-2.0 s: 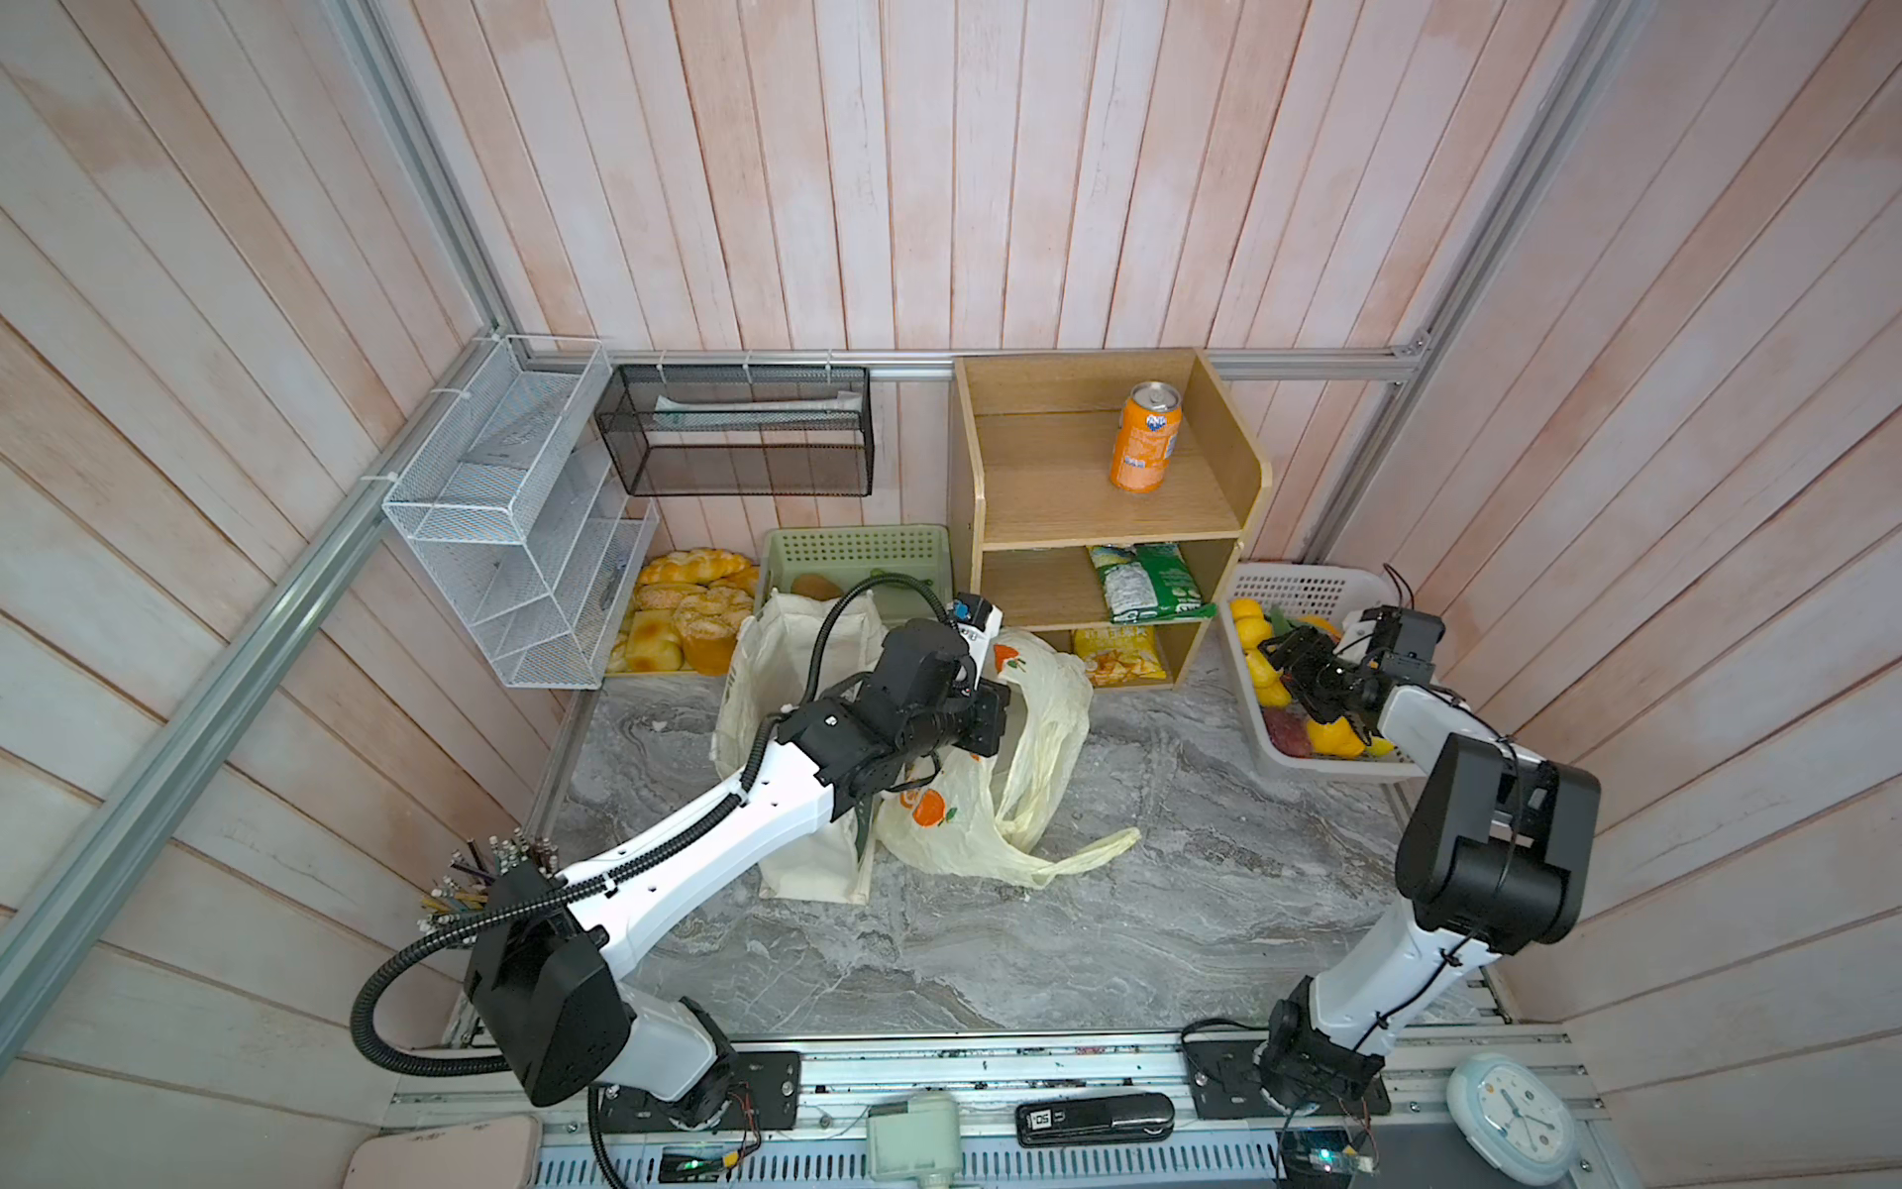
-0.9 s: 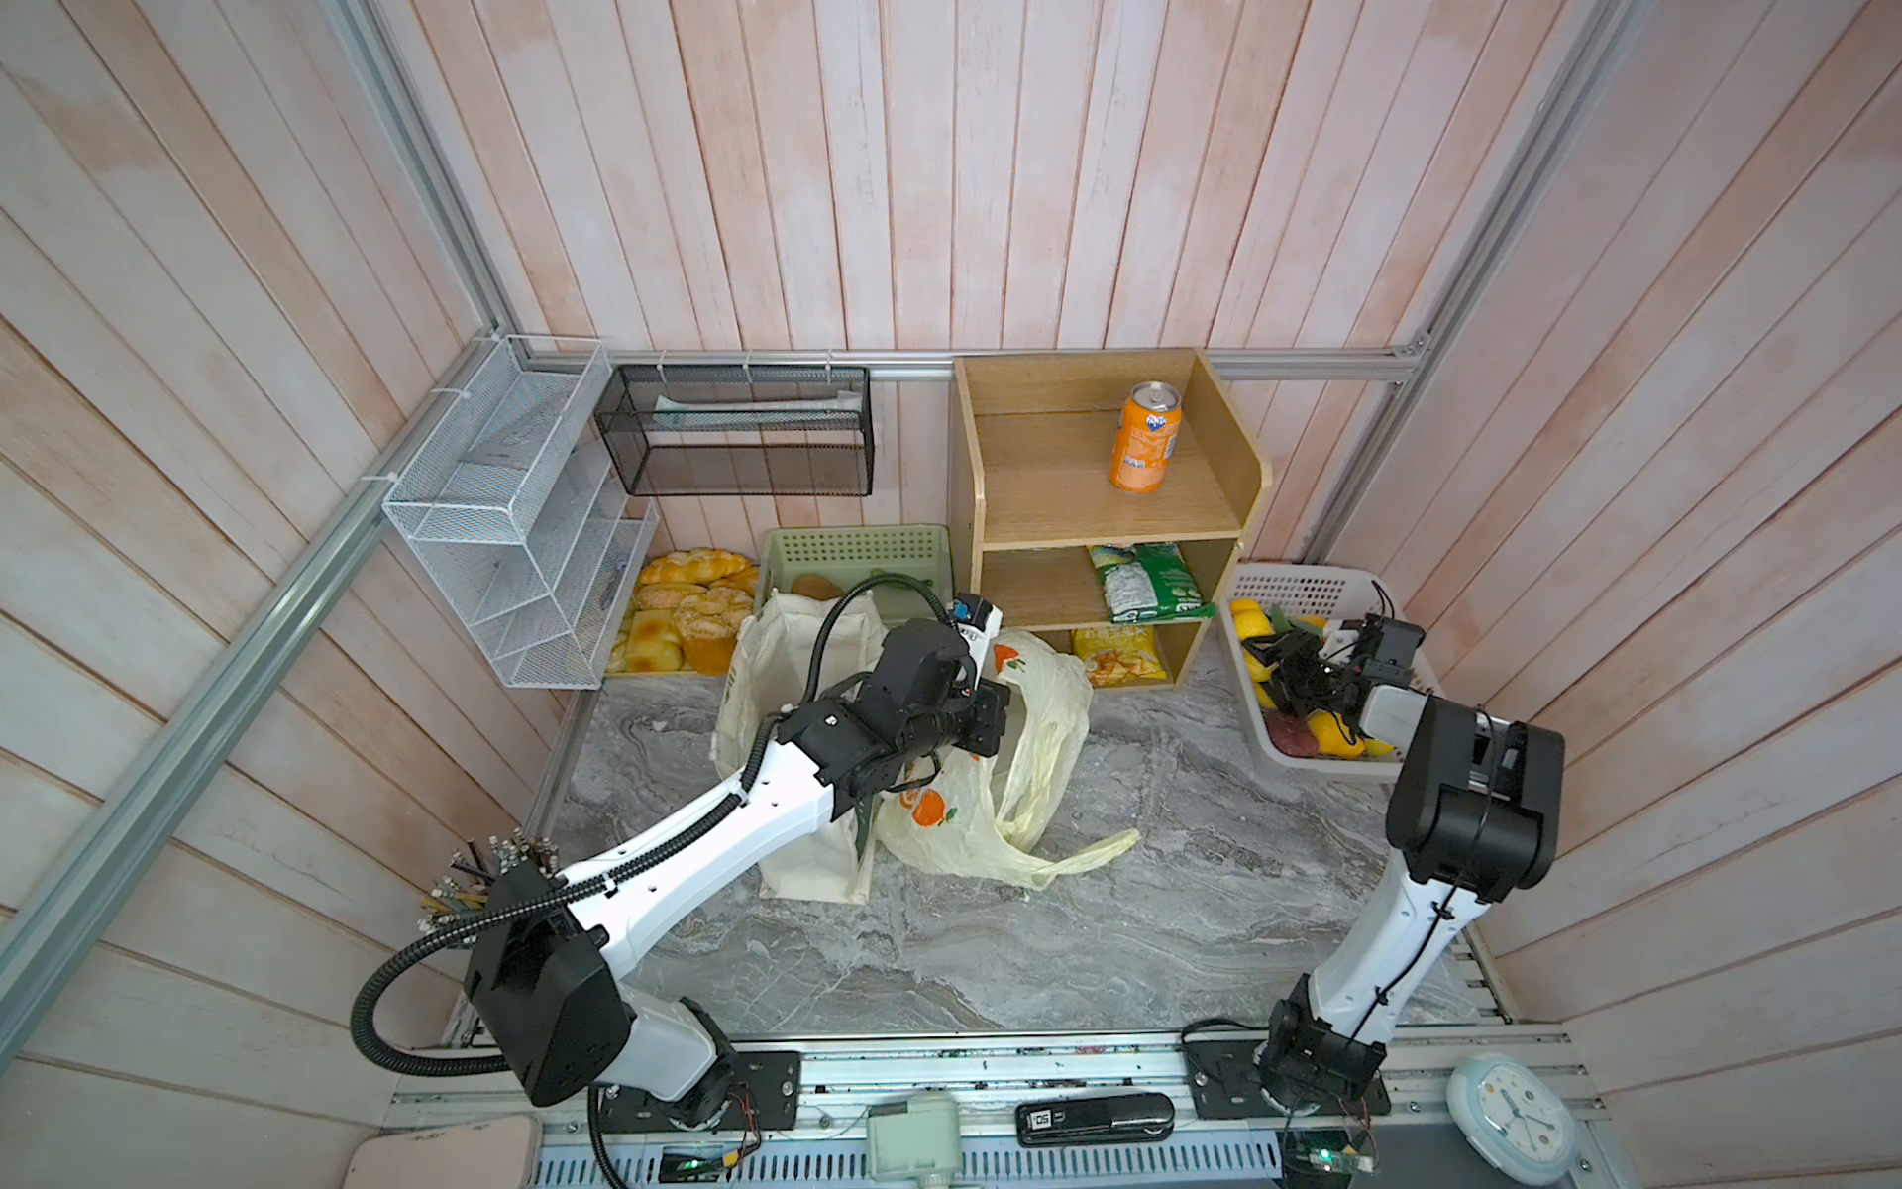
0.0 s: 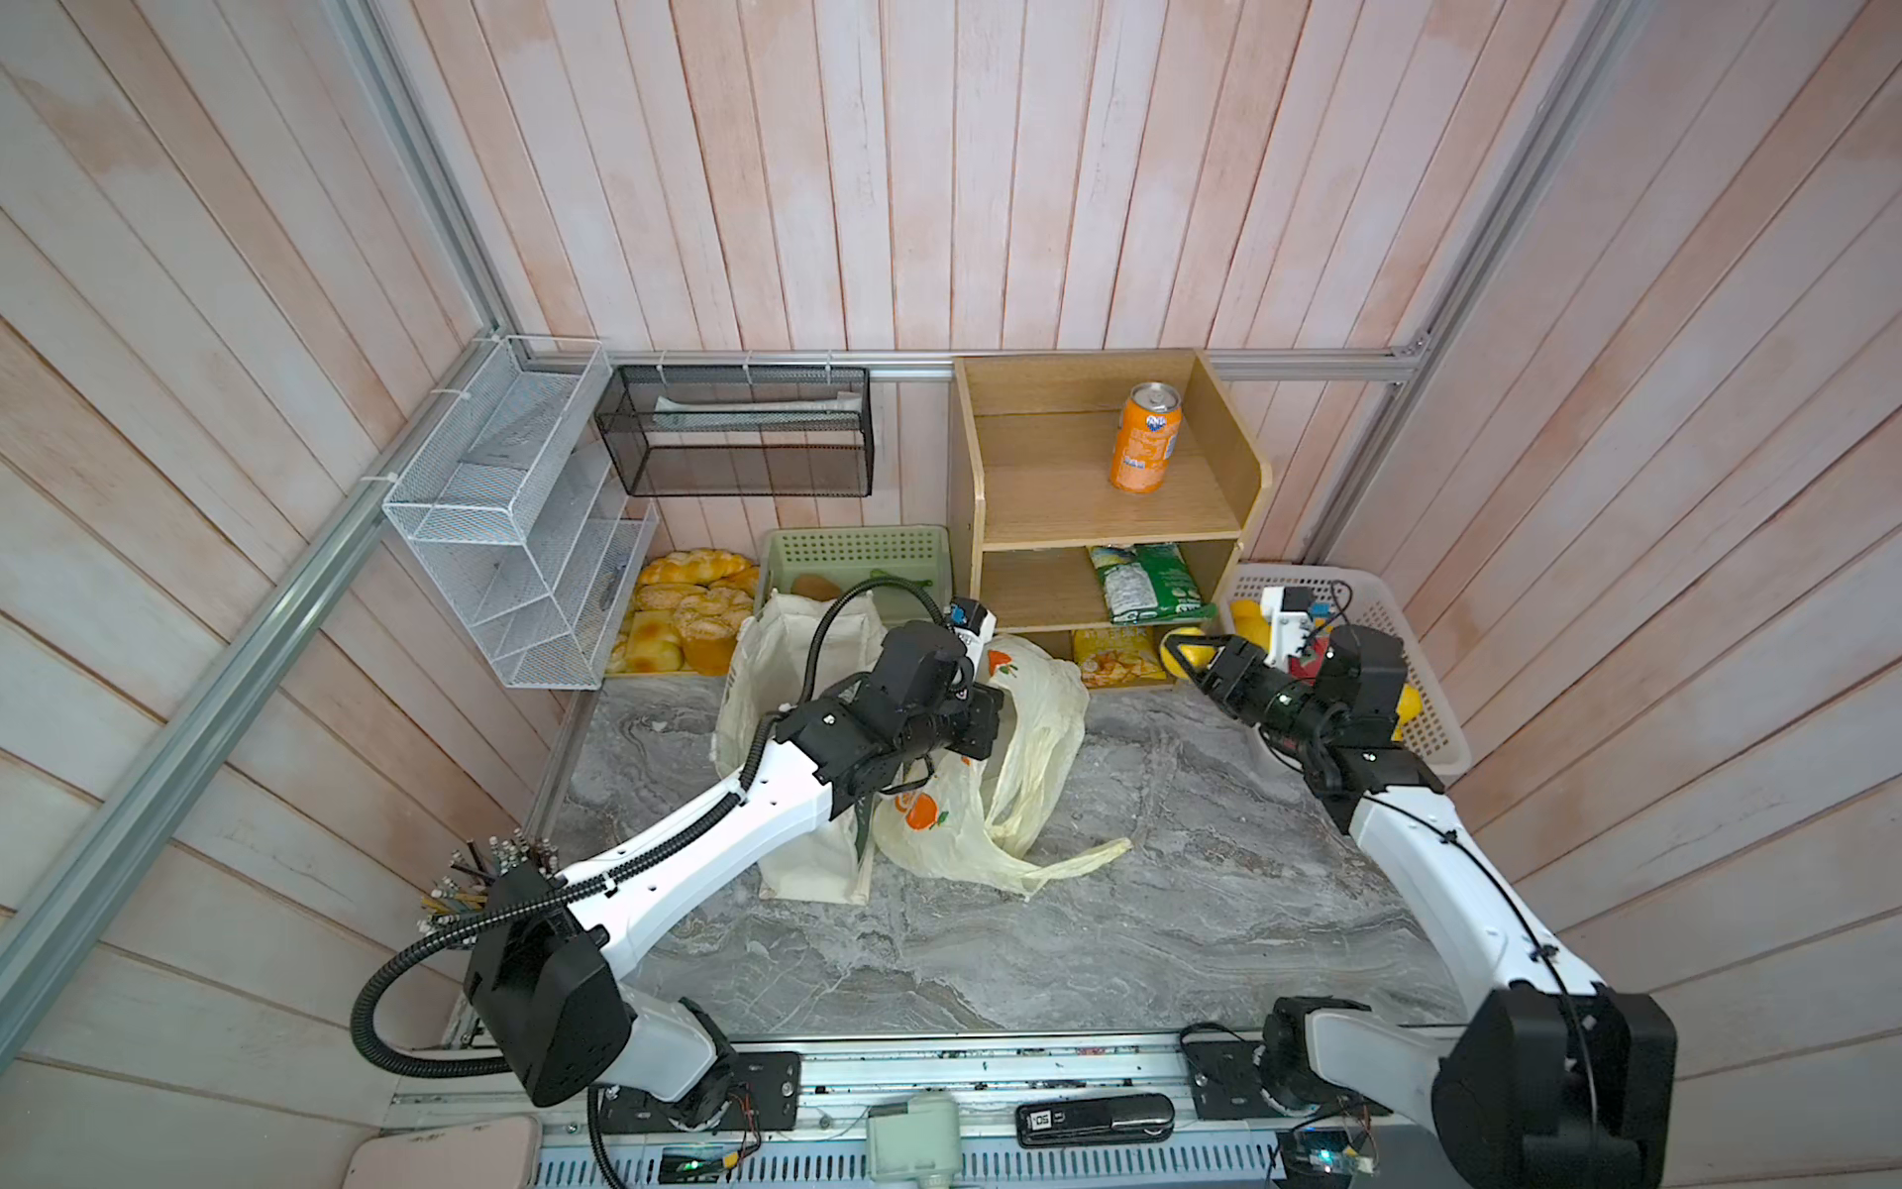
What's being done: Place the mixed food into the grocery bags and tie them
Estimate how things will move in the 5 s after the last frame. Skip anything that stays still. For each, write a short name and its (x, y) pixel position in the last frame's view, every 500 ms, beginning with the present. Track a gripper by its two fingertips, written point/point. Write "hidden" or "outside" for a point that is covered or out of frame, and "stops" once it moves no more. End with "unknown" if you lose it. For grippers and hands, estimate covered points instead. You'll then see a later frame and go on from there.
small yellow fruit: (1189, 657) (1079, 797) (1028, 791) hidden hidden hidden hidden hidden hidden hidden hidden
robot's right gripper: (1170, 641)/(1185, 656) (1058, 798)/(1079, 803) (998, 789)/(1019, 793) (959, 755)/(990, 764) (981, 747)/(1011, 752) (1158, 698)/(1182, 714) (1280, 609)/(1300, 651) (1261, 614)/(1277, 657) (1249, 606)/(1265, 648) (1233, 603)/(1248, 637) (1237, 612)/(1249, 637)

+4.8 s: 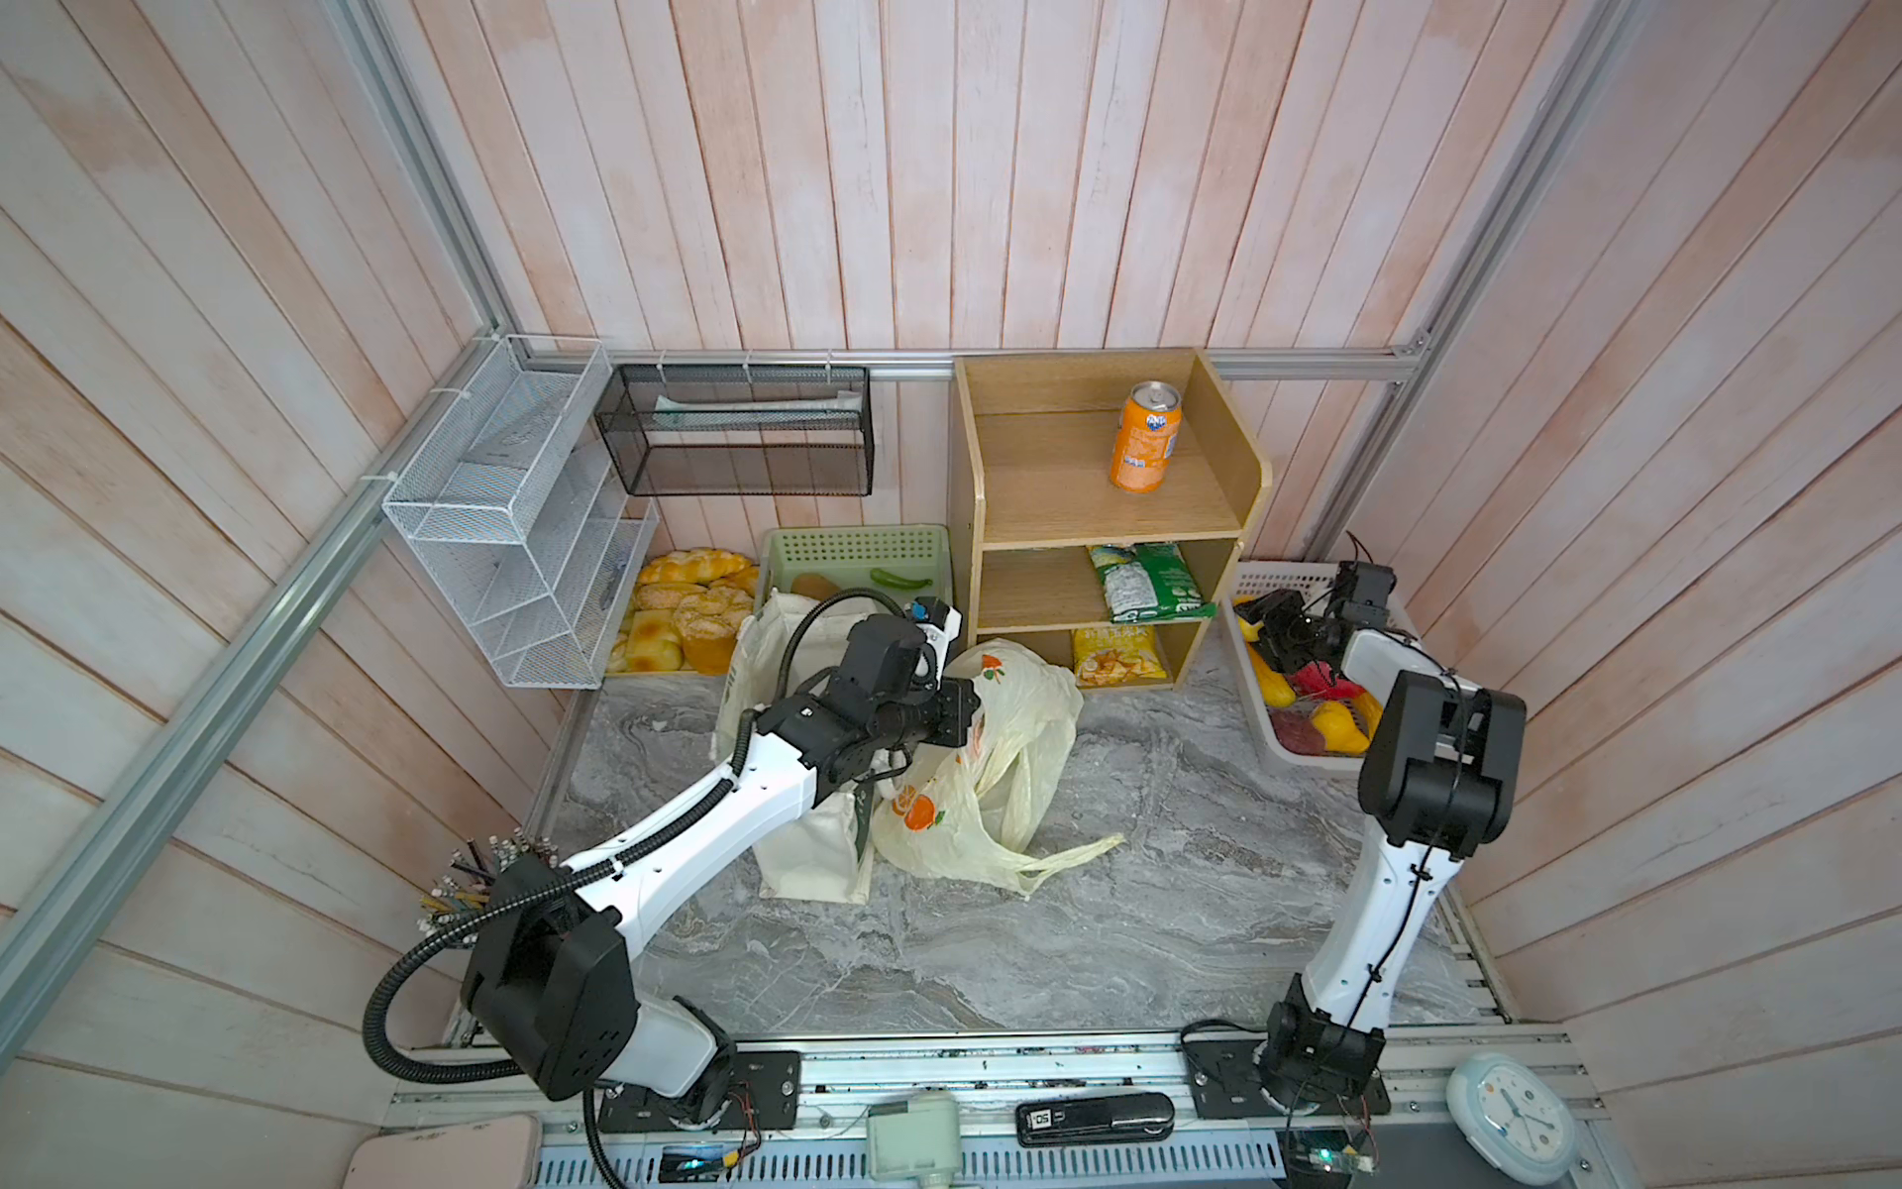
orange-print plastic bag: (981, 770) (981, 770) (981, 770) (981, 770) (981, 770) (981, 770) (981, 770) (981, 770) (981, 770) (1040, 750) (1083, 752)
round yellow lemon: (1254, 633) (1243, 639) (1186, 667) (1067, 783) (1026, 802) (998, 816) (996, 820) (996, 820) (996, 820) hidden (1132, 764)
robot's right gripper: (1234, 608)/(1247, 638) (1248, 611)/(1262, 637) (1204, 628)/(1222, 648) (1037, 814)/(1059, 814) (974, 788)/(998, 788) (954, 773)/(990, 771) (1023, 751)/(1058, 748) (1073, 810)/(1117, 820) (1081, 827)/(1093, 833) (1139, 701)/(1140, 702) (1172, 615)/(1173, 616)

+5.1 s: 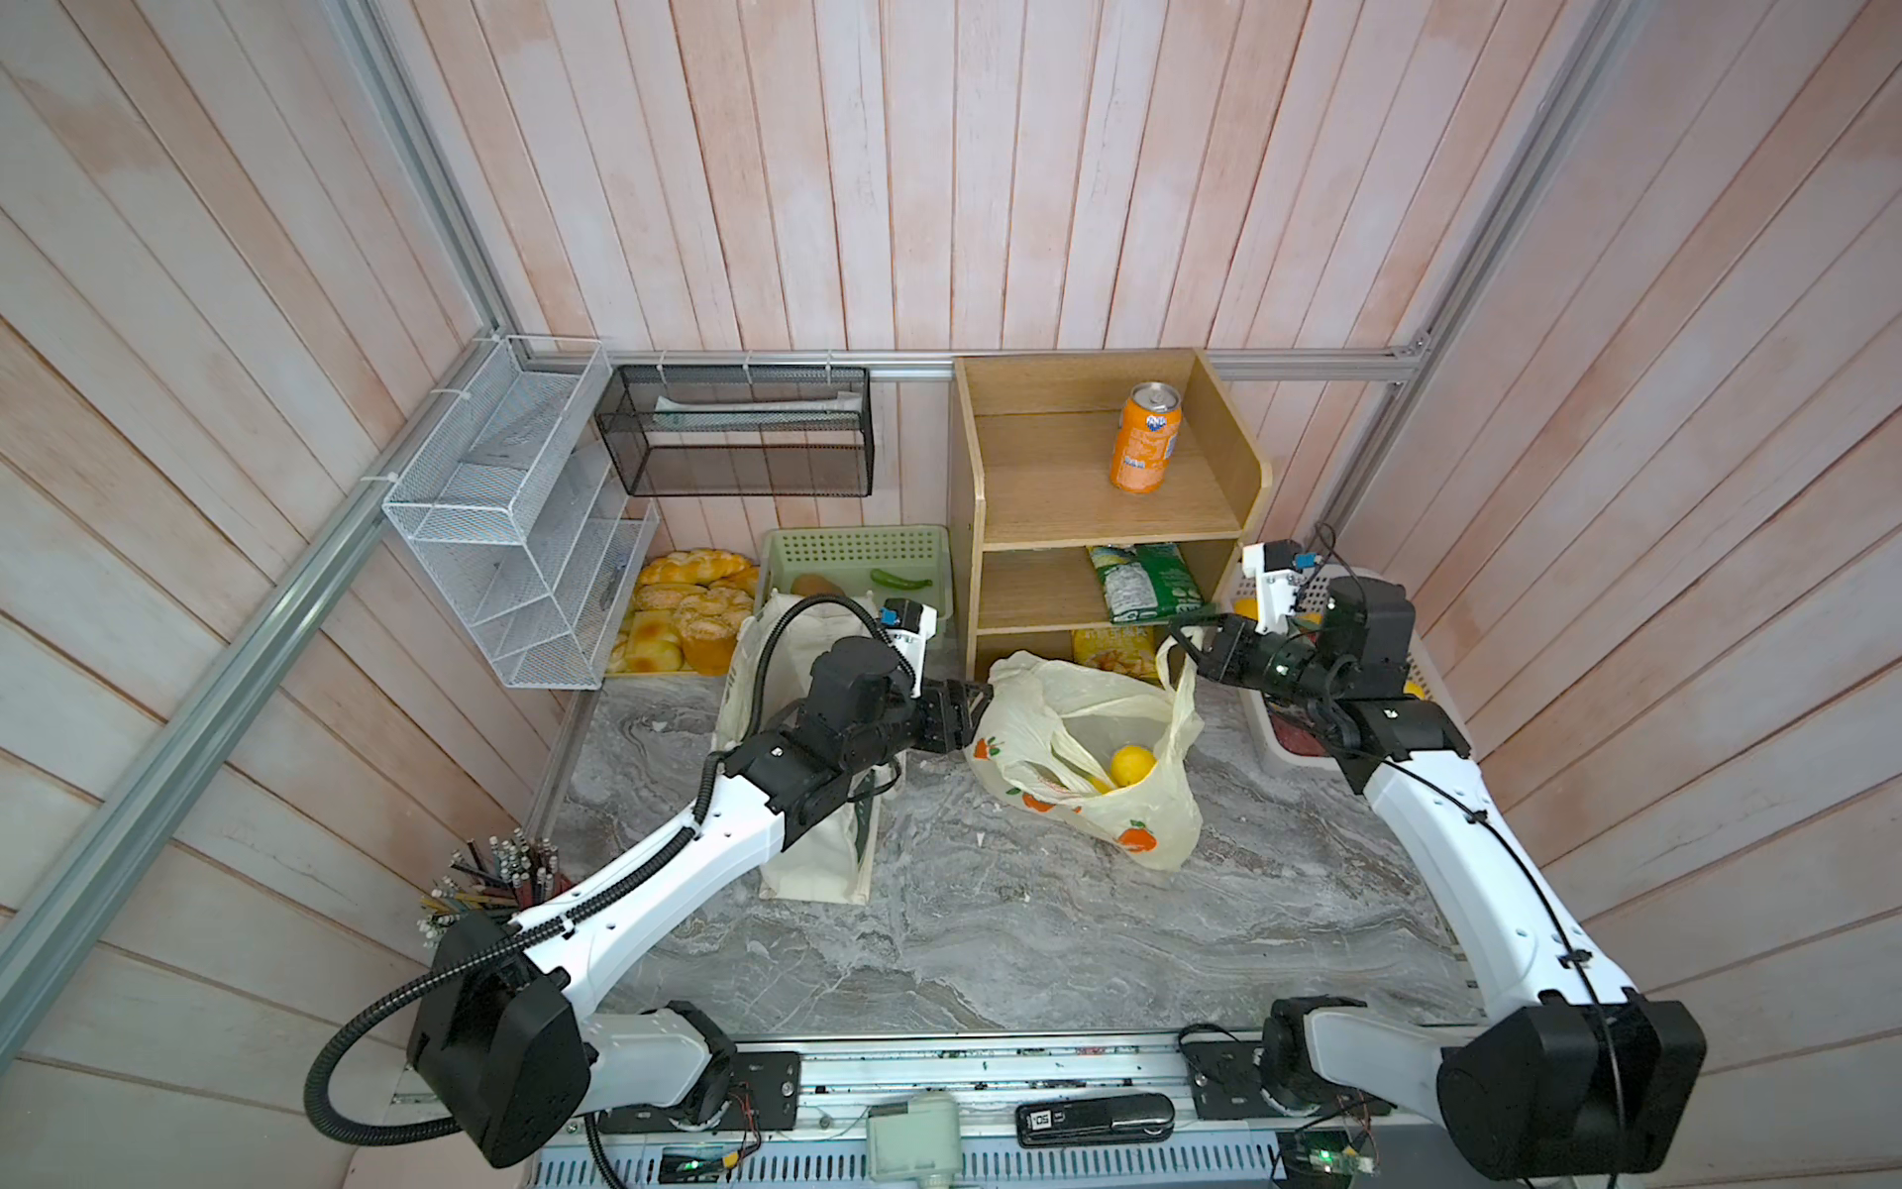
orange-print plastic bag: (1091, 755) (1093, 767) (1096, 775) (1094, 773) (1079, 737) (1076, 701) (1066, 699) stops
small yellow fruit: hidden (1089, 794) (1080, 797) (1077, 792) (1045, 772) (1038, 751) (1031, 735) stops
round yellow lemon: (1132, 764) (1122, 778) (1113, 784) (1109, 782) (1078, 772) (1062, 753) stops
robot's left gripper: (946, 686)/(991, 692) (1010, 666)/(1061, 701) (1008, 713)/(1051, 759) (1023, 740)/(1025, 741) (996, 653)/(997, 654) (1006, 679)/(1007, 680) (990, 659)/(992, 660) (991, 656)/(992, 657) (1001, 667)/(1003, 667) (993, 661)/(994, 661) (990, 657)/(990, 657)
robot's right gripper: (1170, 624)/(1171, 624) (1180, 655)/(1181, 655) (1179, 669)/(1179, 669) (1179, 667)/(1180, 667) (1187, 617)/(1188, 618) (1176, 599)/(1179, 600) (1175, 578)/(1211, 577) (1068, 639)/(1107, 613) (1074, 616)/(1074, 616) (1083, 614)/(1119, 588) (1075, 636)/(1105, 607)

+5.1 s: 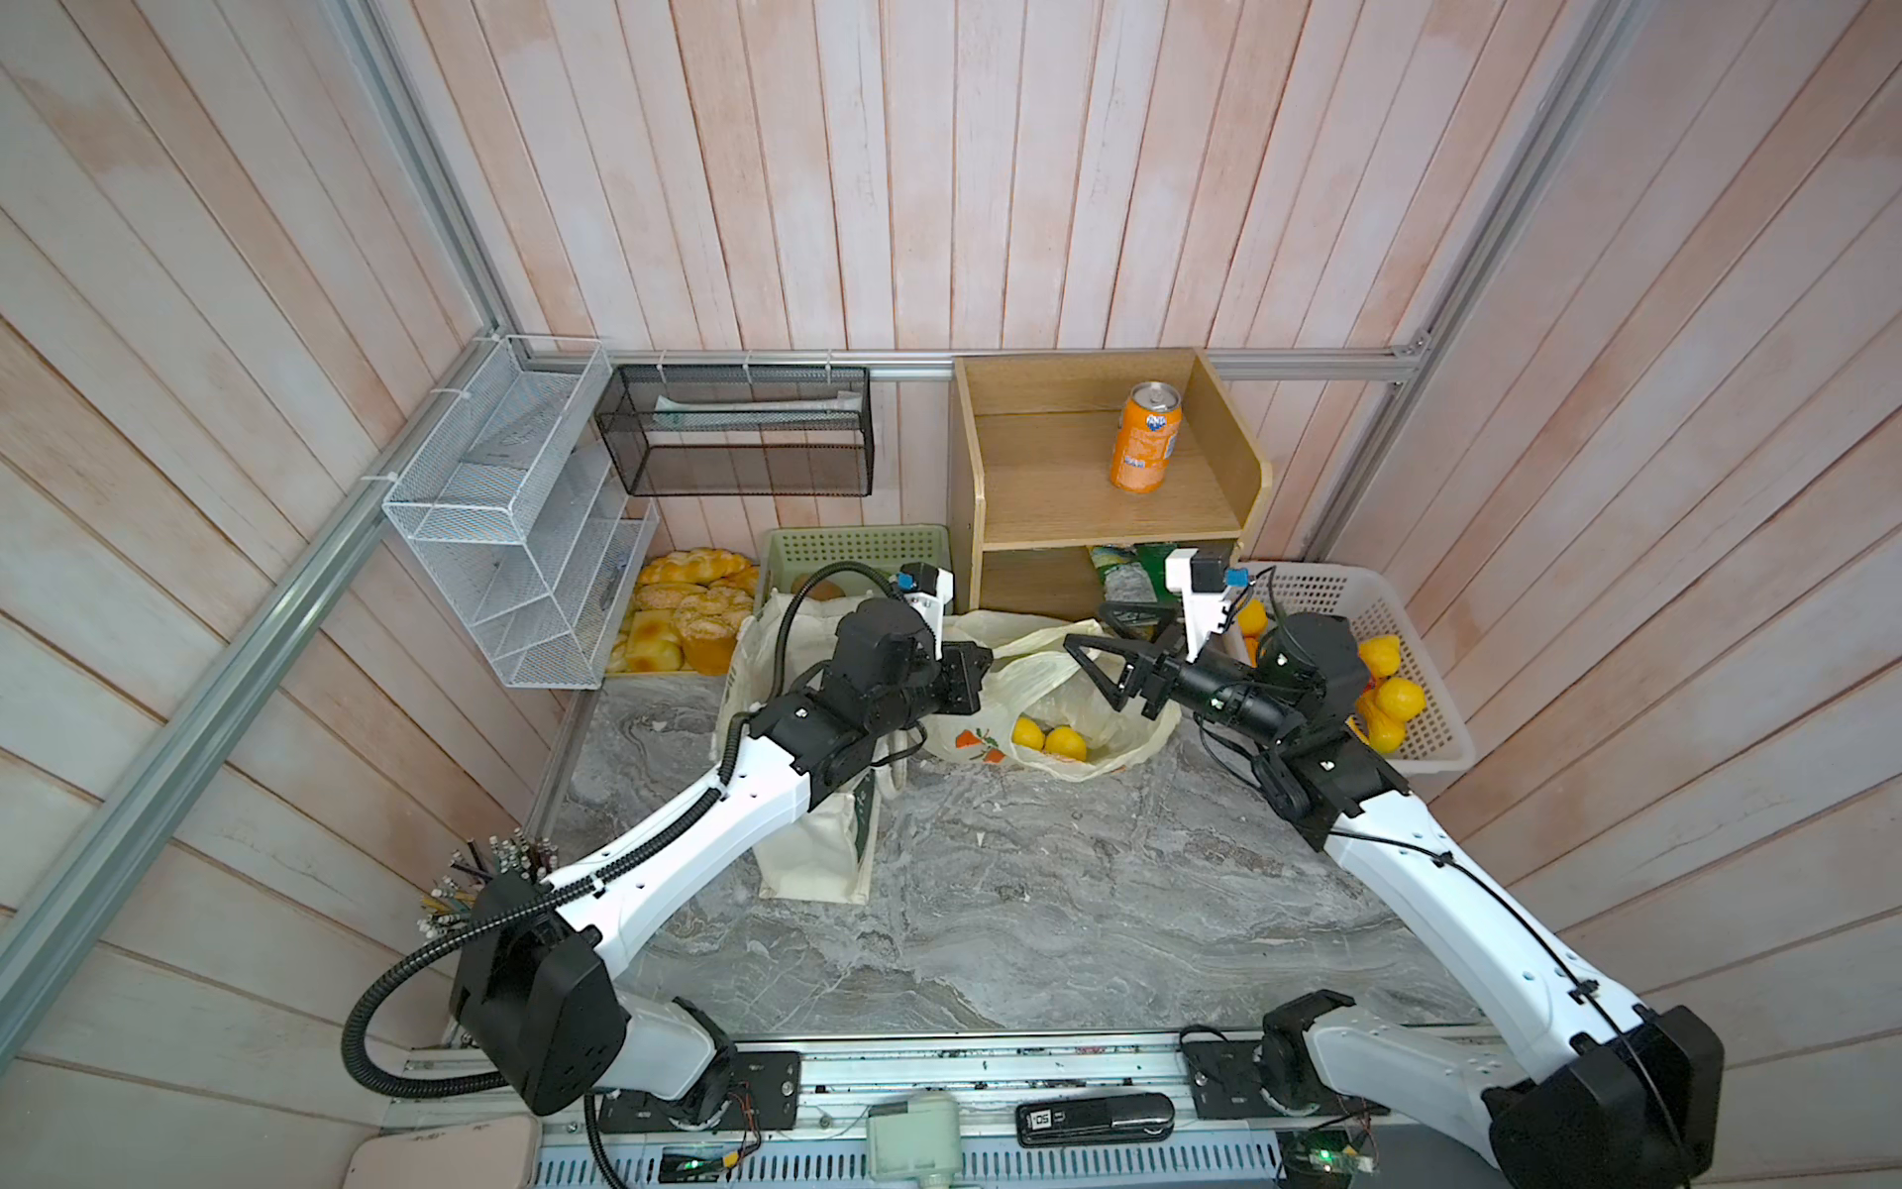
orange-print plastic bag: (1055, 699) (1052, 696) (1067, 699) (1077, 699) (1080, 703) (1083, 711) (1087, 727) (1091, 742) (1088, 753) stops
small yellow fruit: (1028, 731) (1028, 731) (1070, 734) hidden hidden hidden hidden hidden hidden hidden hidden
robot's left gripper: (989, 656)/(990, 656) (987, 658)/(988, 658) (932, 665)/(993, 685) (982, 606)/(1041, 653) (1047, 622)/(1079, 656) (1063, 661)/(1064, 662) (1052, 687)/(1053, 688) (1060, 704)/(1061, 705) (1045, 696)/(1054, 711) (1009, 642)/(1042, 685) (1046, 645)/(1062, 668)
robot's right gripper: (1067, 639)/(1096, 610) (1060, 626)/(1066, 620) (1073, 597)/(1074, 596) (1073, 603)/(1073, 603) (1072, 602)/(1073, 602) (1065, 605)/(1071, 600) (1093, 599)/(1125, 563) (1046, 633)/(1064, 596) (1047, 615)/(1047, 614) stops

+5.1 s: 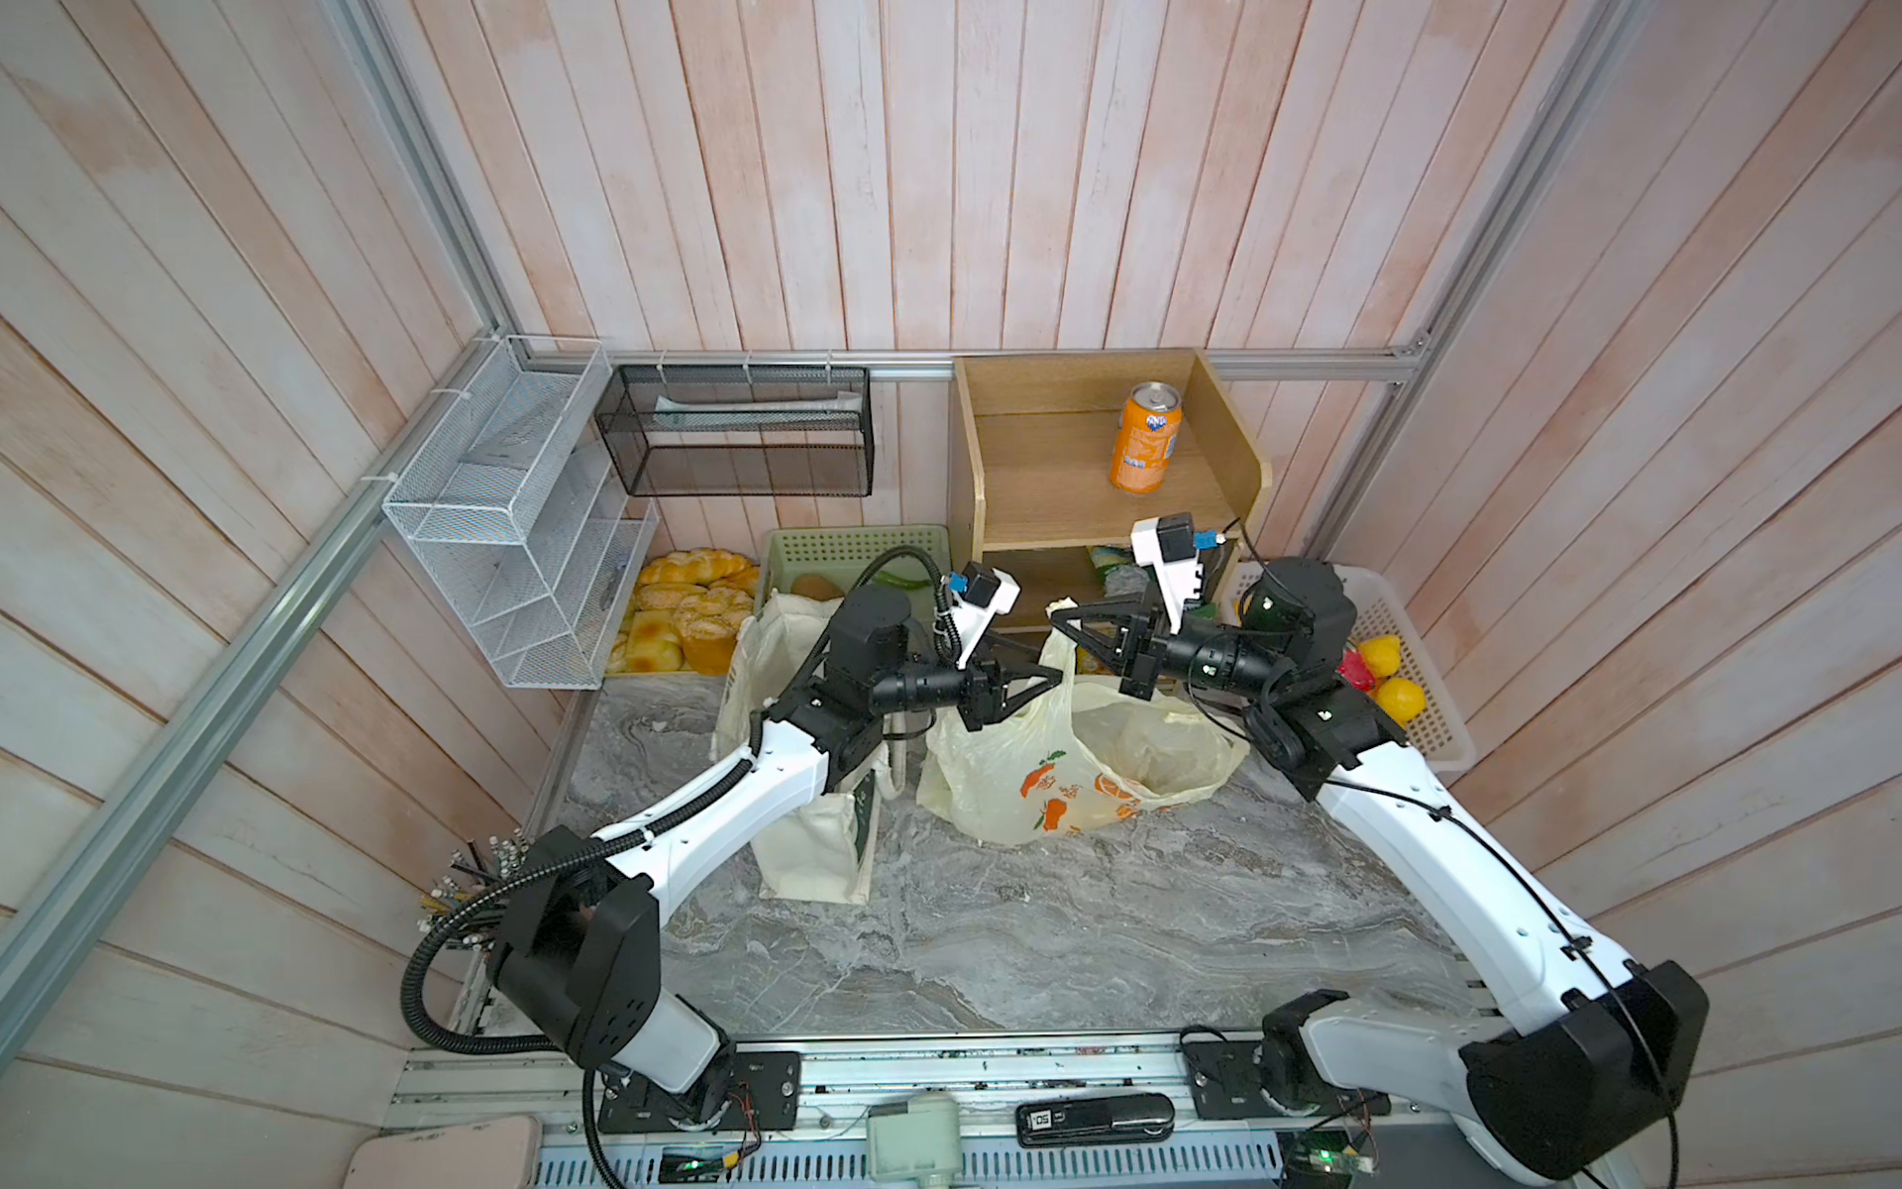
robot's left gripper: (1047, 657)/(1060, 677) (1038, 663)/(1065, 701) (1054, 652)/(1076, 683) (1061, 688)/(1062, 689) (1042, 673)/(1043, 674) (1037, 670)/(1038, 670) (1037, 671)/(1038, 672) (1039, 672)/(1040, 673) (1021, 639)/(1022, 639) (1046, 673)/(1047, 673) (1035, 669)/(1035, 669)
robot's right gripper: (1052, 617)/(1052, 616) (1051, 616)/(1052, 615) (1051, 614)/(1051, 614) (1050, 612)/(1053, 607) (1131, 616)/(1178, 600) (1184, 678)/(1246, 673) (1159, 668)/(1220, 663) (1197, 601)/(1198, 601) (1255, 630)/(1256, 631) (1199, 637)/(1199, 637) (1132, 626)/(1161, 639)

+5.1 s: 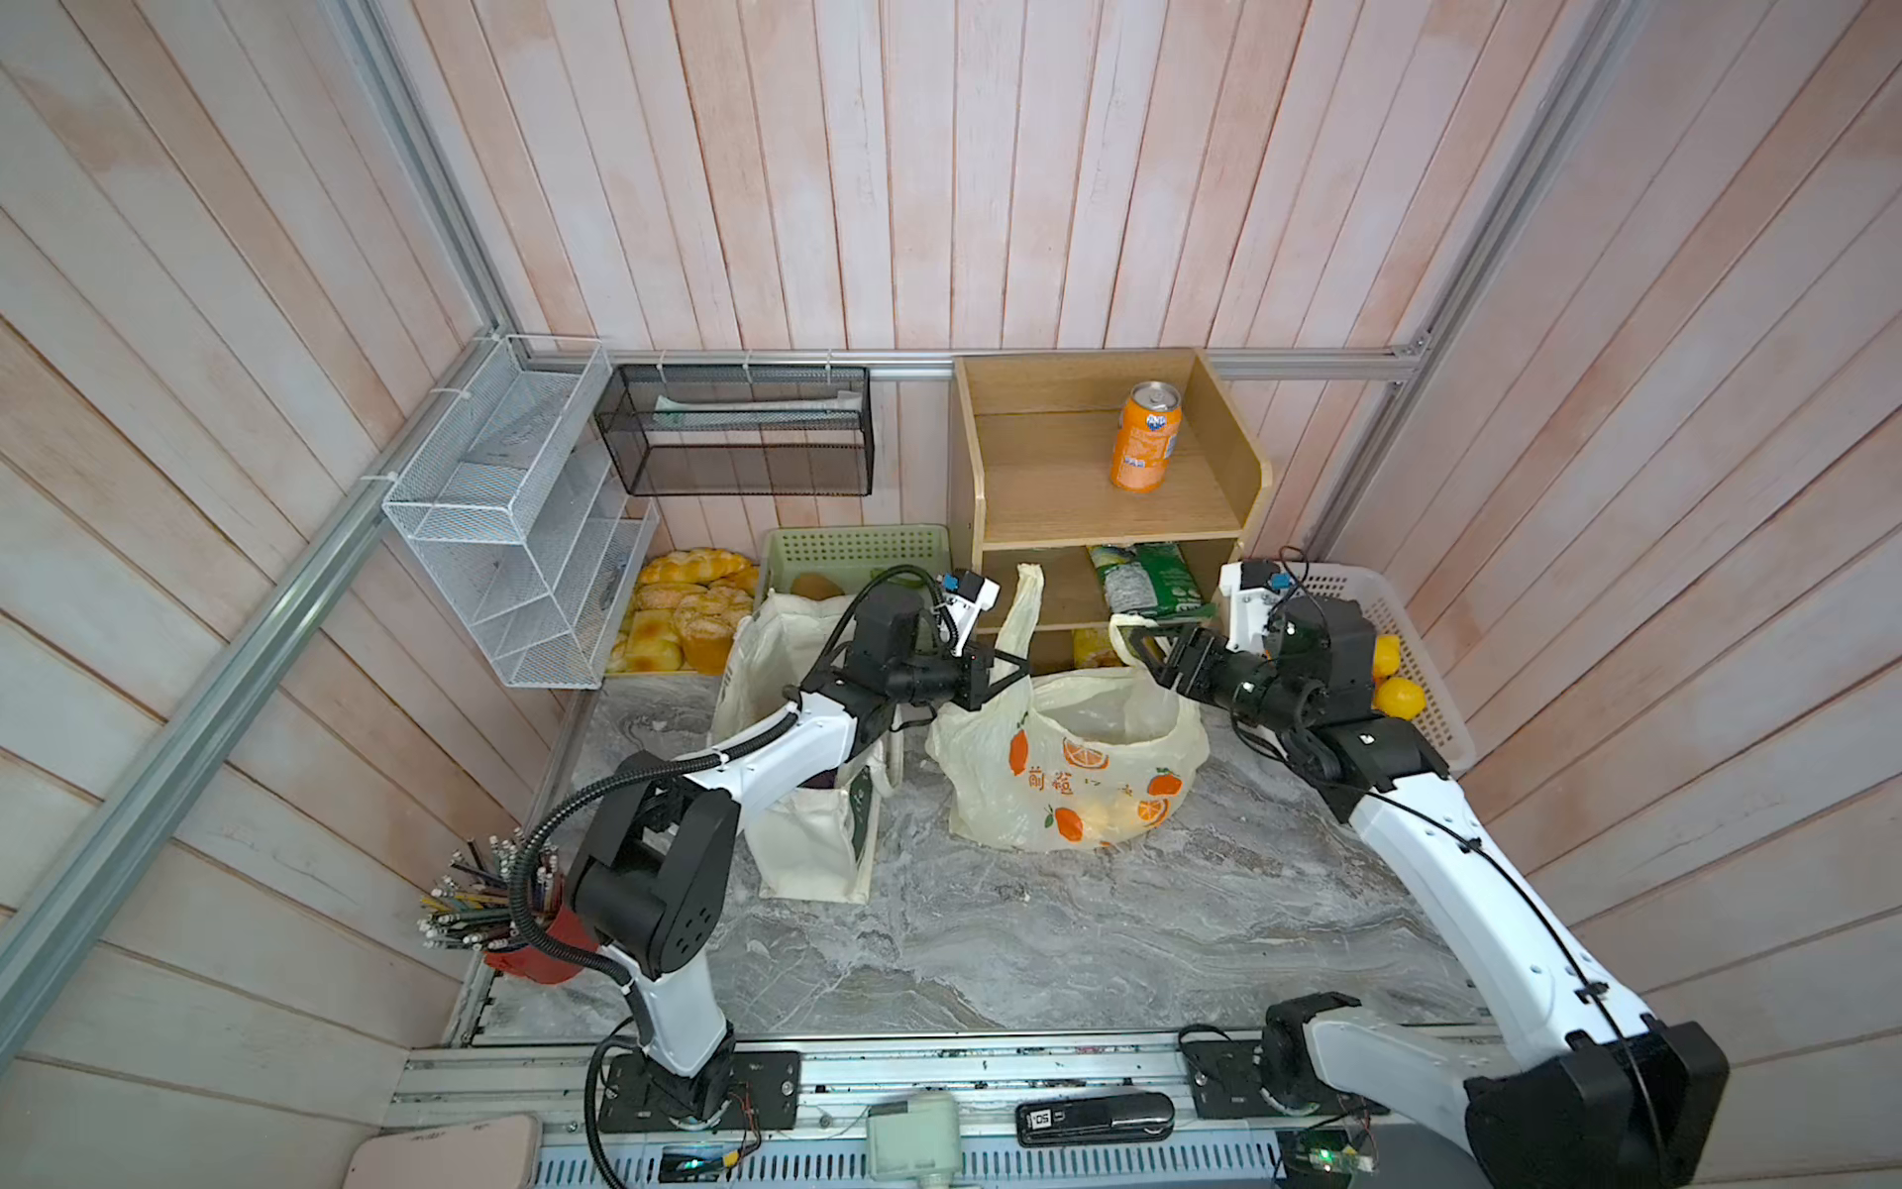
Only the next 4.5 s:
robot's right gripper: (1134, 635)/(1167, 647) (1203, 645)/(1234, 651) (1165, 702)/(1173, 706) (1105, 693)/(1120, 696) (1106, 626)/(1149, 614) (1031, 679)/(1081, 646) (1021, 674)/(1053, 646) (1166, 622)/(1168, 622) (1254, 634)/(1255, 635) (1185, 636)/(1185, 637)

